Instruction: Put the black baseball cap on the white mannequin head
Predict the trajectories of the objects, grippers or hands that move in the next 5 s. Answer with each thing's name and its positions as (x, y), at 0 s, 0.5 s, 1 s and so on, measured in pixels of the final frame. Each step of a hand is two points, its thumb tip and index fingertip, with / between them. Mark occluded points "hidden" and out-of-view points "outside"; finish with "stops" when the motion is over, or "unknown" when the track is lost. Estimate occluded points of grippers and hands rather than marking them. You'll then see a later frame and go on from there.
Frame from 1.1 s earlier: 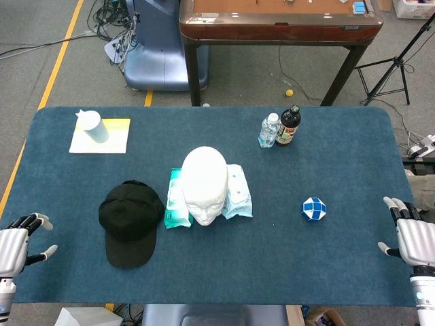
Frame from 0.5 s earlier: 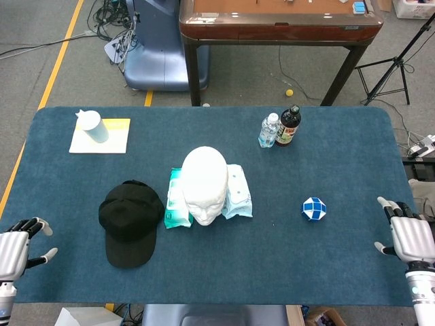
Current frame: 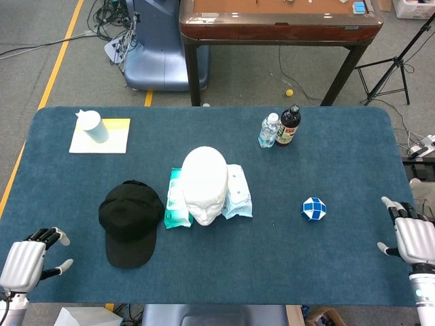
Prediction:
black baseball cap: (130, 223) (130, 223) (130, 223) (130, 223) (130, 222) (130, 220) (131, 212) (131, 203) (131, 193) (117, 180) (88, 162)
left robot hand: (72, 260)/(68, 244) (100, 274)/(95, 261) (120, 277)/(114, 268) (126, 276)/(120, 268) (124, 271)/(118, 264) (123, 265)/(116, 257) (122, 255)/(117, 240) (122, 244)/(116, 228) (115, 231)/(112, 225) (97, 216)/(92, 213) (86, 193)/(80, 190)
right robot hand: (378, 243)/(383, 198) (380, 243)/(385, 197) (383, 244)/(390, 197) stops

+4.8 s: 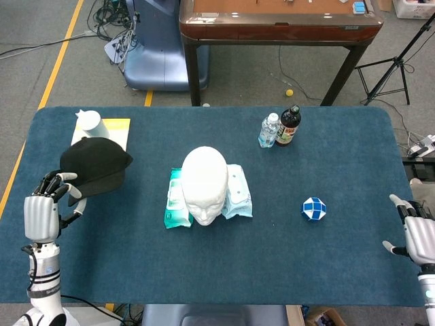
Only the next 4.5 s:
black baseball cap: (94, 167) (79, 155) (124, 141) (164, 131) (188, 160) (201, 182) (203, 194) stops
left robot hand: (85, 200)/(80, 196) (87, 182)/(82, 181) (120, 168)/(114, 165) (161, 161)/(156, 158) (185, 197)/(181, 193) (190, 224)/(188, 220) (187, 240)/(187, 235) (180, 242)/(193, 220) (160, 244)/(174, 209) (113, 248)/(119, 217)
right robot hand: (383, 242)/(391, 196) (383, 242)/(391, 195) (384, 241)/(392, 195) (386, 240)/(394, 194) (387, 240)/(395, 194) (388, 240)/(397, 194) stops

